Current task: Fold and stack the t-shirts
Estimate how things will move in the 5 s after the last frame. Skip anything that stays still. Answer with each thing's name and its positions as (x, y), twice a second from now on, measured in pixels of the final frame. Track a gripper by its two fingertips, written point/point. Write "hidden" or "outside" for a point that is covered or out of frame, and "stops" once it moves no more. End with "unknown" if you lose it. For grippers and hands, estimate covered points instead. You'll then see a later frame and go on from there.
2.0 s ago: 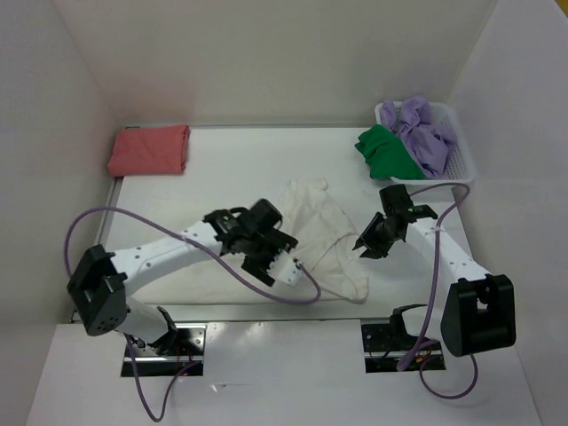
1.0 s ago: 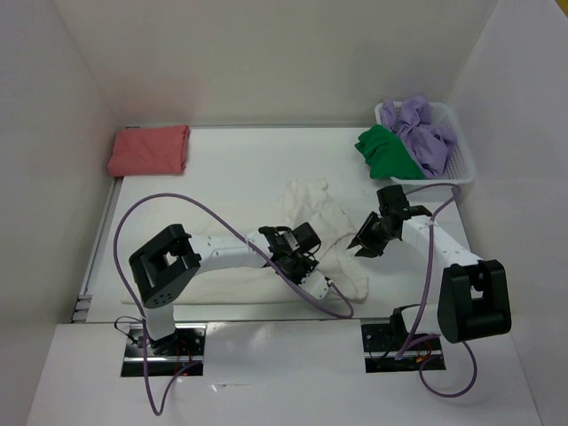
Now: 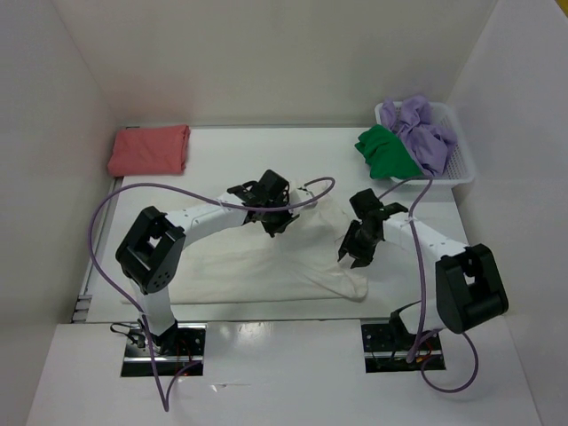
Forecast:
robot's left gripper: (284, 231)/(284, 231) (281, 230)/(284, 235) (266, 233)/(270, 242) (216, 255)/(221, 265) (209, 259)/(213, 270) (213, 261)/(217, 273) stops
robot's right gripper: (340, 260)/(351, 266) (336, 269)/(348, 274) (338, 263)/(338, 263) (331, 255)/(342, 258) (329, 265)/(342, 269) (337, 265)/(337, 265) (335, 256)/(340, 257) (336, 263)/(340, 263) (338, 264)/(338, 264) (342, 246)/(342, 246) (343, 241)/(343, 241)

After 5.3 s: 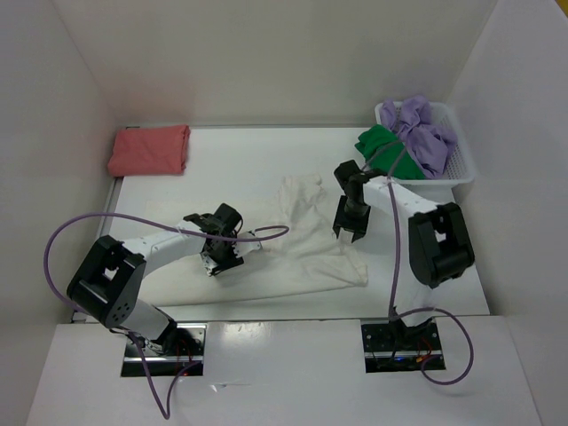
robot's left gripper: (213, 260)/(217, 274) (173, 233)/(185, 249) (142, 264)/(155, 282) (140, 269)/(151, 290) (144, 274)/(149, 287) (150, 281)/(151, 284) (149, 267)/(156, 291) (150, 197)/(165, 219) (153, 199)/(172, 210) (146, 202)/(166, 207) (152, 195)/(170, 199)
robot's right gripper: (340, 236)/(352, 240) (352, 264)/(363, 273) (354, 269)/(363, 278) (347, 270)/(359, 283) (349, 280)/(352, 283) (345, 303)/(345, 303) (333, 288)/(353, 312) (311, 182)/(322, 187) (310, 169)/(323, 171) (307, 172)/(317, 173) (307, 180)/(317, 181)

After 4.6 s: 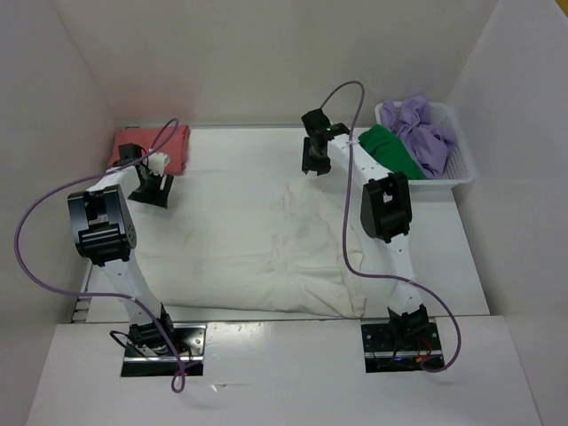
white t-shirt: (243, 247) (243, 247) (243, 247) (244, 249) (244, 256) (245, 268) (245, 270) stops
robot's left gripper: (147, 201)/(167, 206) (152, 195)/(170, 198) (158, 194)/(165, 195) (162, 197)/(162, 197) (155, 207)/(155, 207) (145, 229)/(145, 229) (139, 231)/(139, 231) (140, 250)/(140, 250) stops
robot's right gripper: (307, 173)/(317, 174) (307, 180)/(317, 181) (308, 182)/(317, 182) (310, 183)/(310, 183) (321, 213)/(321, 213) (328, 249)/(328, 249) (330, 254)/(330, 254) (334, 270)/(336, 271) (314, 236)/(326, 240) (291, 234)/(304, 235) (294, 238)/(294, 238)

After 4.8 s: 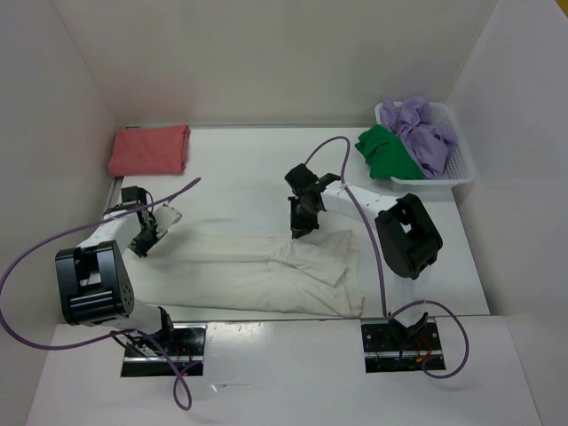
robot's left gripper: (140, 254)/(140, 254) (138, 246)/(138, 246) (128, 253)/(134, 259) (139, 217)/(150, 234) (276, 262)/(267, 281) (289, 290)/(282, 302) (282, 296)/(279, 301) (280, 296)/(280, 296) (264, 295)/(264, 295) (264, 288)/(255, 303) (221, 228)/(222, 247)
robot's right gripper: (294, 237)/(294, 237) (290, 257)/(290, 257) (278, 289)/(282, 288) (287, 271)/(296, 272) (327, 275)/(337, 282) (330, 276)/(339, 283) (329, 278)/(339, 286) (323, 288)/(335, 296) (319, 292)/(331, 300) (316, 274)/(329, 280) (320, 272)/(333, 277)

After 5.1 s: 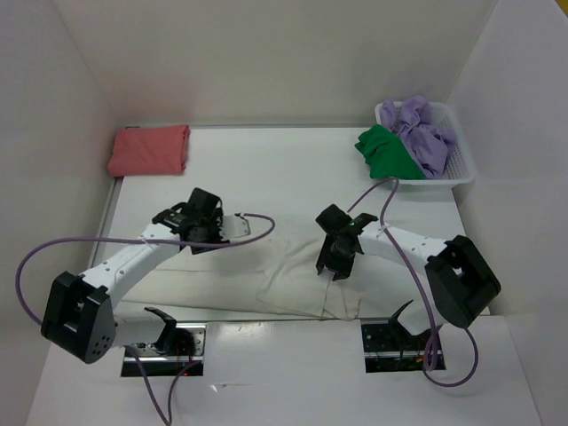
white t-shirt: (245, 273) (245, 273) (245, 273) (245, 273) (245, 273) (245, 273) (245, 273) (245, 273) (245, 270) (235, 235) (233, 227)
robot's left gripper: (201, 227)/(205, 245) (140, 220)/(153, 233) (130, 238)/(137, 254) (120, 257)/(126, 273) (126, 256)/(129, 266) (132, 265)/(132, 265) (126, 244)/(126, 244) (123, 253)/(132, 267) (124, 220)/(138, 234) (112, 229)/(131, 242) (109, 229)/(129, 243)
robot's right gripper: (320, 273)/(333, 278) (326, 275)/(326, 275) (325, 272)/(337, 277) (321, 262)/(333, 267) (320, 264)/(332, 268) (320, 265)/(332, 270) (342, 246)/(352, 253) (340, 240)/(354, 249) (344, 241)/(346, 242) (315, 172)/(319, 173) (315, 157)/(344, 159)

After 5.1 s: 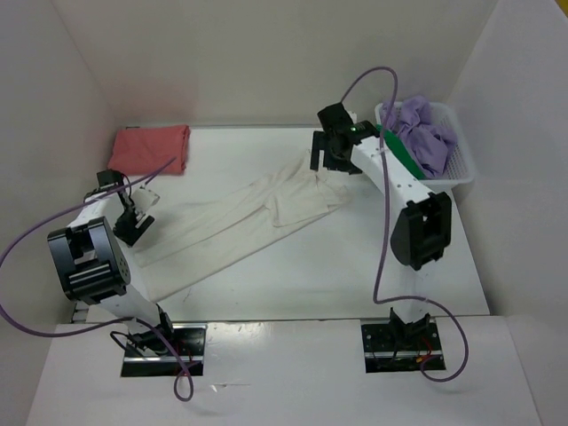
white t-shirt: (233, 227) (233, 227) (240, 217) (246, 206) (247, 205) (247, 205) (247, 205) (268, 205) (272, 207) stops
robot's left gripper: (109, 231)/(130, 245) (105, 234)/(127, 247) (102, 227)/(125, 238) (124, 234)/(146, 245) (124, 227)/(149, 241) (139, 228)/(163, 241) (142, 232)/(164, 247) (166, 216)/(179, 242) (219, 241)/(205, 268) (236, 273)/(214, 287) (230, 279)/(229, 280)
robot's right gripper: (320, 170)/(349, 173) (328, 196)/(343, 204) (308, 141)/(322, 147) (293, 130)/(324, 133) (247, 265)/(267, 267) (207, 279)/(225, 286) (219, 285)/(219, 285) (284, 286)/(287, 288) (285, 284)/(301, 288) (288, 281)/(303, 286) (281, 287)/(293, 289)

